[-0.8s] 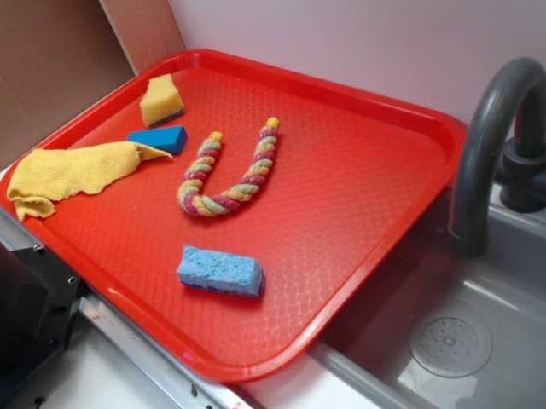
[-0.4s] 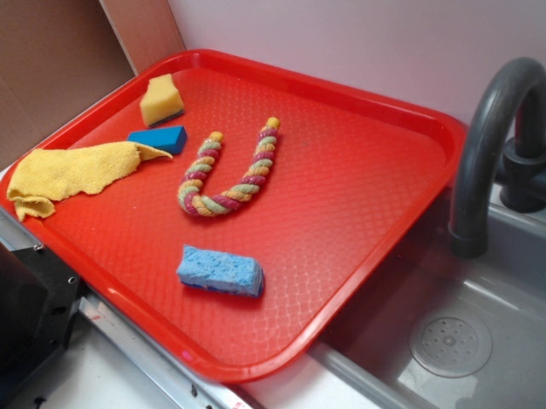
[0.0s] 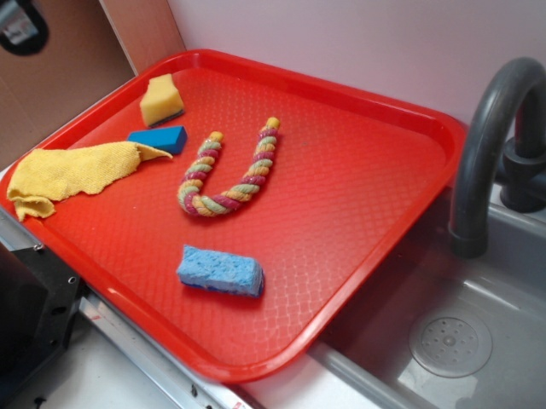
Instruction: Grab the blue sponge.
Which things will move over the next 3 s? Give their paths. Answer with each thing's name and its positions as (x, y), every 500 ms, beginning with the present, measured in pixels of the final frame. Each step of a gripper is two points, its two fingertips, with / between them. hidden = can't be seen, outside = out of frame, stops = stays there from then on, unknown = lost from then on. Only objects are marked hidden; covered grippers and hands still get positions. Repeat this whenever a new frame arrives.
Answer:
robot's right gripper: outside/(41, 35) (121, 55)/(80, 116) (172, 126)/(129, 189) (225, 197)/(187, 259) (231, 243)/(196, 304) (233, 268)/(201, 329) (234, 276)/(215, 319)

